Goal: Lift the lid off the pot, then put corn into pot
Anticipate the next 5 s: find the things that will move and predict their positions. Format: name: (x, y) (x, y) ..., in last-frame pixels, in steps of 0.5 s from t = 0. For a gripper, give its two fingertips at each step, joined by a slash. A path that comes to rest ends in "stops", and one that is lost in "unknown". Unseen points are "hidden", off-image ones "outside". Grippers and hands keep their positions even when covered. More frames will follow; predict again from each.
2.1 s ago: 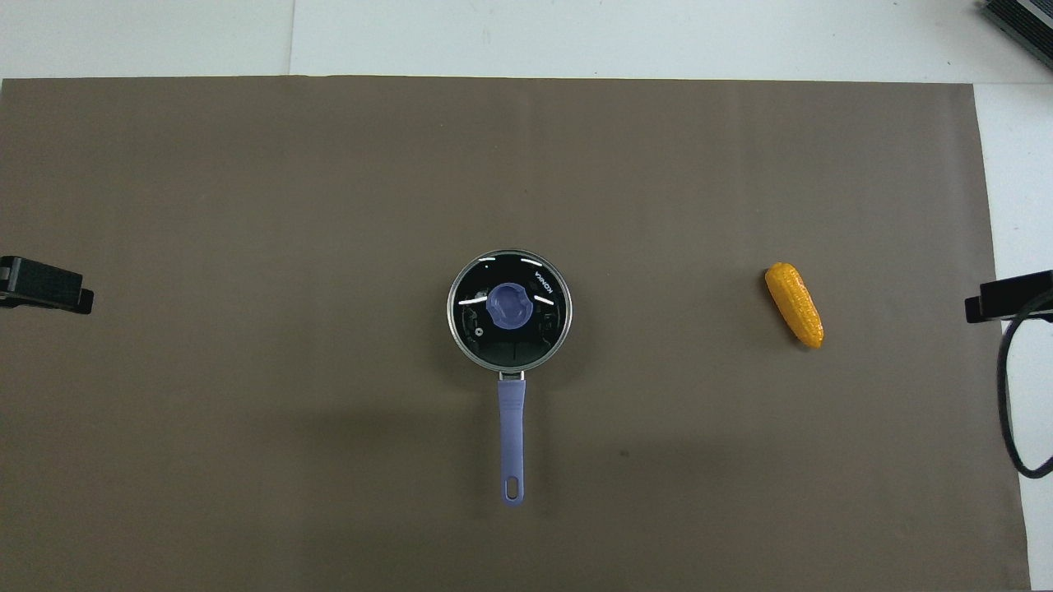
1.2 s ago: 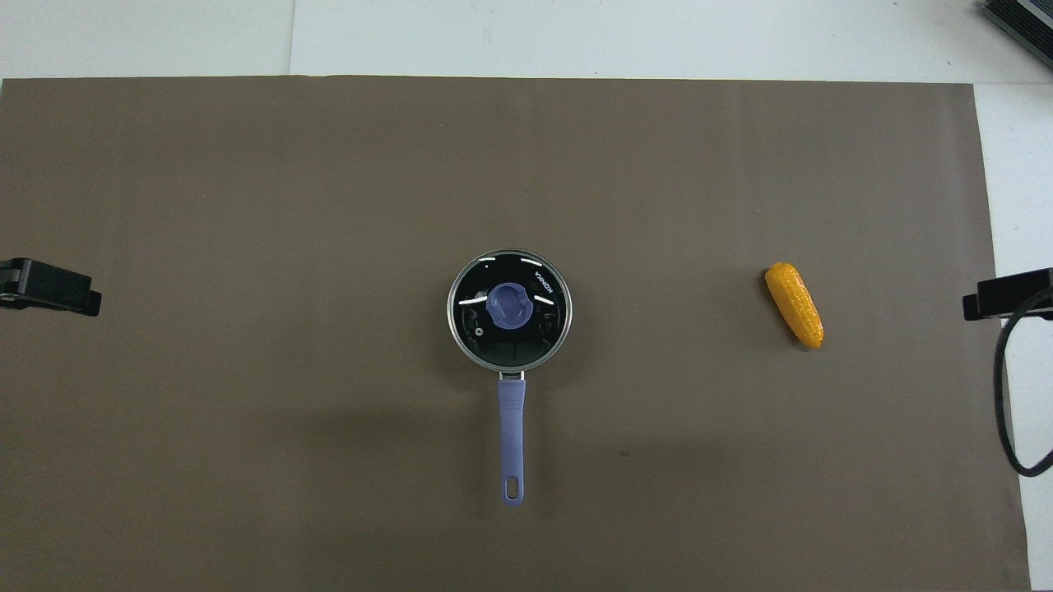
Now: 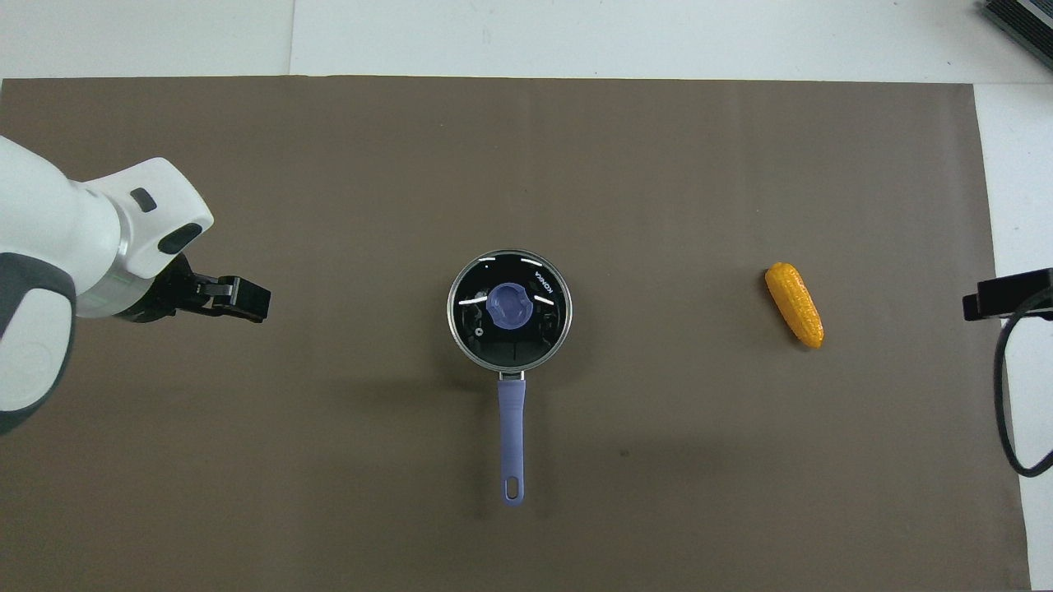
glass lid with blue knob: (510, 309) (510, 309) (510, 309) (510, 309) (510, 309) (510, 309) (509, 309) (504, 306) (447, 286) (343, 254) (242, 261)
yellow corn cob: (795, 304) (795, 304) (795, 304) (795, 304) (795, 304) (795, 304) (795, 304) (795, 304) (797, 302) (806, 283) (735, 265)
robot's left gripper: (254, 311)/(173, 305) (349, 303)/(276, 298) (442, 301)/(374, 304) (520, 292)/(453, 300) (534, 292)/(469, 300) (537, 296)/(473, 304) (530, 298)/(486, 304) (519, 294)/(472, 300) (453, 262)/(400, 267) (332, 236)/(278, 232) (227, 257)/(177, 251)
robot's right gripper: outside/(972, 307) outside/(972, 307) outside/(972, 307) outside/(973, 307) (1005, 273)/(918, 279) (882, 250)/(822, 273) (842, 265)/(793, 293) (808, 281)/(770, 305) (797, 285)/(778, 296) (806, 255)/(782, 264) (698, 252)/(671, 255)

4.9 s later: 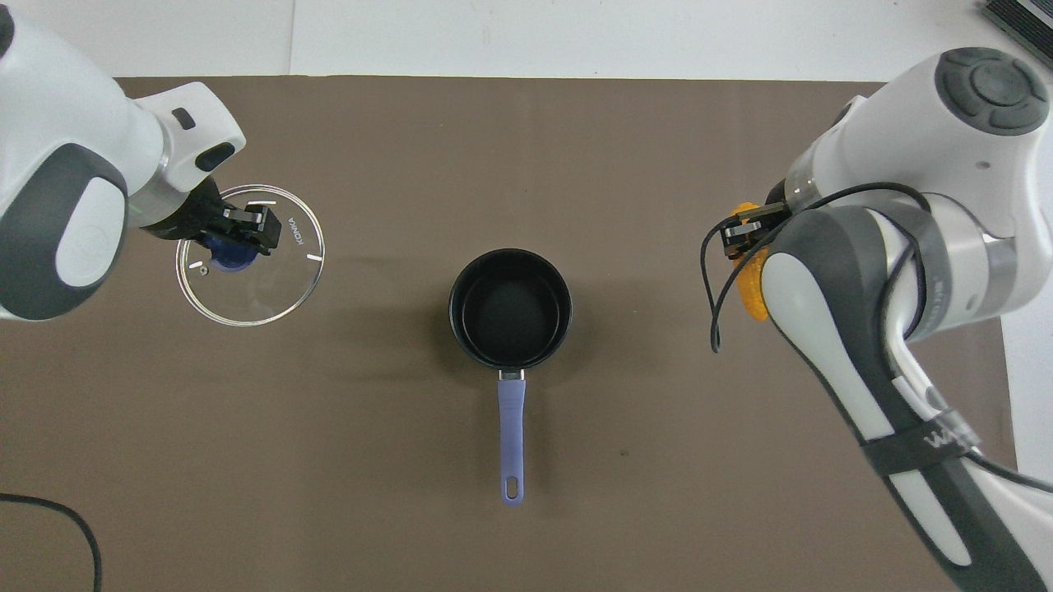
glass lid with blue knob: (250, 255) (199, 290) (174, 334) (160, 344) stops
yellow corn cob: (757, 263) (622, 277) (528, 301) (510, 309) (510, 309) hidden hidden (513, 311) stops
robot's left gripper: (242, 252)/(191, 246) (192, 296)/(145, 289) (174, 331)/(132, 325) (167, 337)/(116, 330) (176, 303)/(115, 295) (200, 263)/(131, 264) (141, 248)/(59, 253) (103, 269)/(12, 273) (96, 277)/(2, 276) (93, 277)/outside (93, 260)/outside
robot's right gripper: (724, 247)/(697, 251) (590, 266)/(563, 268) (517, 283)/(491, 285) (516, 283)/(491, 285) (520, 291)/(495, 294) (525, 297)/(496, 301) (540, 292)/(481, 300) (614, 235)/(545, 234) (770, 227)/(688, 220) (895, 263)/(800, 258) (989, 275)/(887, 272)

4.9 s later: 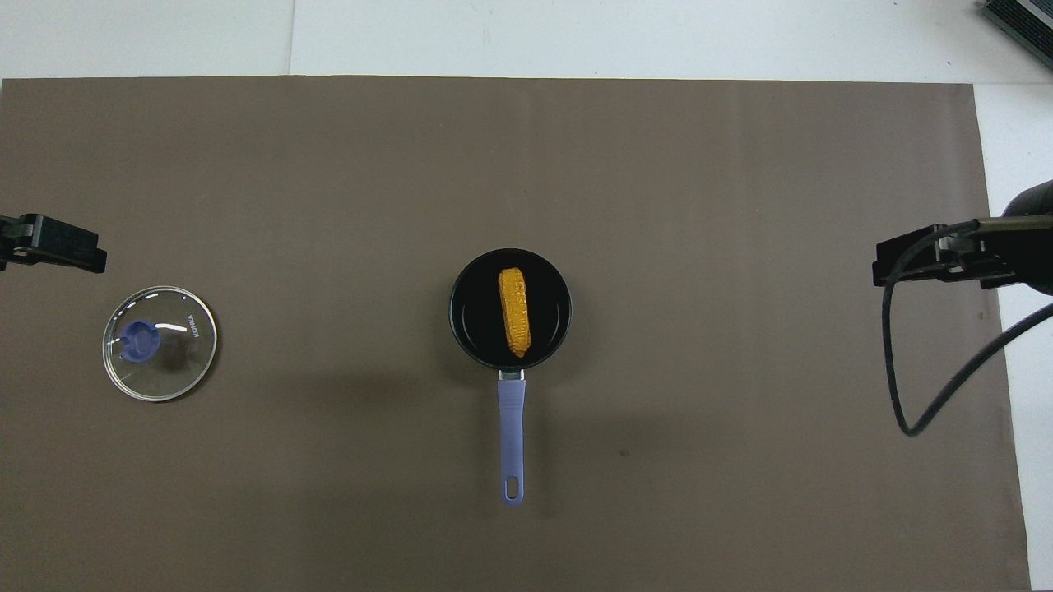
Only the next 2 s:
robot's right gripper: (982, 275)/(880, 273) (1029, 276)/(925, 268) (1051, 285)/(946, 278) outside/(968, 290) outside/(969, 297)

